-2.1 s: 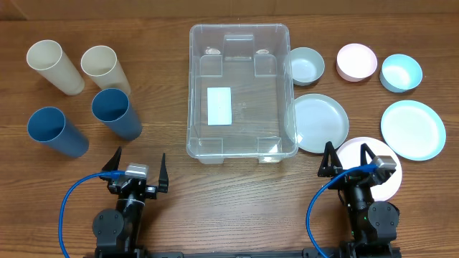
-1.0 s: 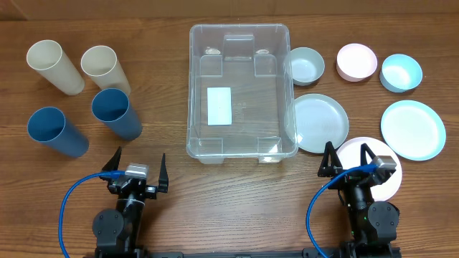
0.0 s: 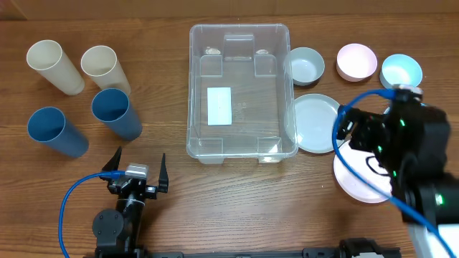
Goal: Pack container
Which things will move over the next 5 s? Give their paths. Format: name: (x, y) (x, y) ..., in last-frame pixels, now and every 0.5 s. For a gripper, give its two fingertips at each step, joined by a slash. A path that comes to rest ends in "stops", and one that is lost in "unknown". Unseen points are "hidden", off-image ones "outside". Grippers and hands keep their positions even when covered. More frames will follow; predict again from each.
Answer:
grey plate: (318, 123) (318, 123) (318, 123) (318, 123) (318, 123) (316, 115) (318, 117) (342, 108) (314, 88) (270, 70) (236, 95)
robot's right gripper: (339, 110)/(380, 118) (327, 124)/(362, 138) (334, 97)/(364, 111) (336, 115)/(363, 127) (337, 122)/(353, 129) (343, 125)/(343, 125) (343, 133)/(343, 133) (373, 124)/(373, 124) (386, 101)/(386, 101) (314, 74)/(314, 74) (272, 103)/(272, 103)

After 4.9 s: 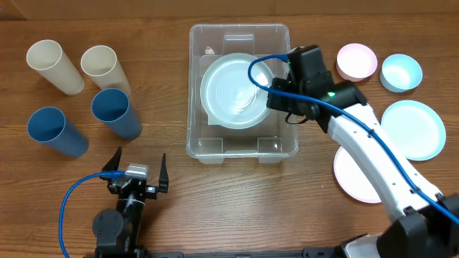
grey plate: (237, 91) (231, 111) (229, 120) stops
robot's right gripper: (273, 97)/(273, 97) (269, 119)/(269, 119) (261, 119)/(261, 119) (250, 116)/(271, 118) (248, 108)/(270, 108) (300, 85)/(329, 94) (381, 111)/(408, 133) (361, 165)/(379, 190) (347, 174)/(355, 199) (344, 175)/(352, 193) (337, 168)/(349, 183)

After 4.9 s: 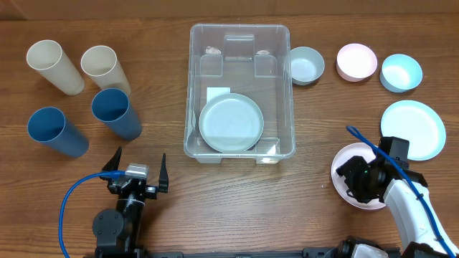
pink plate: (365, 176) (365, 176) (363, 176) (366, 154) (337, 120) (287, 77) (245, 103) (237, 114) (232, 122) stops
robot's right gripper: (338, 170)/(349, 185) (321, 157)/(338, 165) (330, 165)/(331, 166) (337, 153)/(337, 153) (332, 103)/(332, 103) (255, 101)/(255, 101) (222, 119)/(222, 119) (210, 119)/(210, 119) (203, 123)/(214, 115) (232, 80)/(259, 73) (409, 73)/(432, 96)

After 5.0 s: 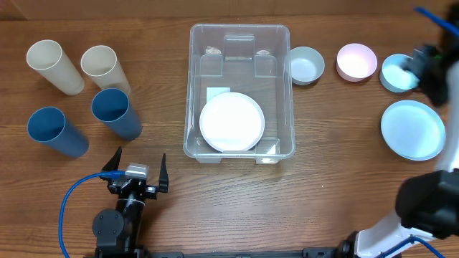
light blue plate: (413, 130) (413, 130) (413, 130) (413, 130) (409, 130) (365, 114) (321, 111) (280, 111) (239, 111) (238, 115) (238, 119)
robot's right gripper: (409, 73)/(432, 96) (441, 141)/(453, 167) (424, 156)/(431, 172) (423, 155)/(428, 168) (418, 161)/(418, 161) (375, 139)/(375, 139) (391, 99)/(391, 99) (303, 104)/(303, 104) (271, 116)/(271, 117) (256, 121)/(275, 123) (252, 90)/(276, 90)

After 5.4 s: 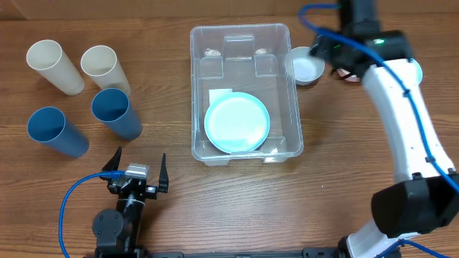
grey bowl: (305, 66) (303, 68) (302, 70) (310, 69) (290, 42) (251, 41) (247, 55) (255, 65) (261, 72) stops
robot's right gripper: (323, 44)/(350, 56) (319, 51)/(340, 65) (314, 79)/(320, 83) (322, 83)/(323, 83) (346, 29)/(346, 29) (264, 49)/(264, 49) (267, 65)/(267, 65) (268, 61)/(283, 62) (253, 62)/(270, 58) (295, 17)/(321, 21) (358, 54)/(375, 67)

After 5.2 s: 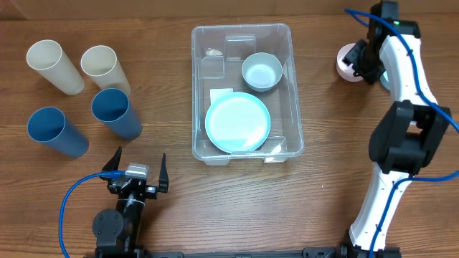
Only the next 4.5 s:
pink bowl: (356, 62) (356, 62) (344, 66) (339, 49) (325, 14) (261, 33) (262, 58) (261, 70) stops
robot's right gripper: (349, 68)/(363, 79) (350, 74)/(357, 79) (350, 81)/(350, 81) (358, 70)/(358, 70) (335, 13)/(335, 13) (284, 40)/(284, 40) (277, 54)/(291, 55) (278, 46)/(297, 47) (420, 63)/(434, 80) (396, 95)/(404, 105)

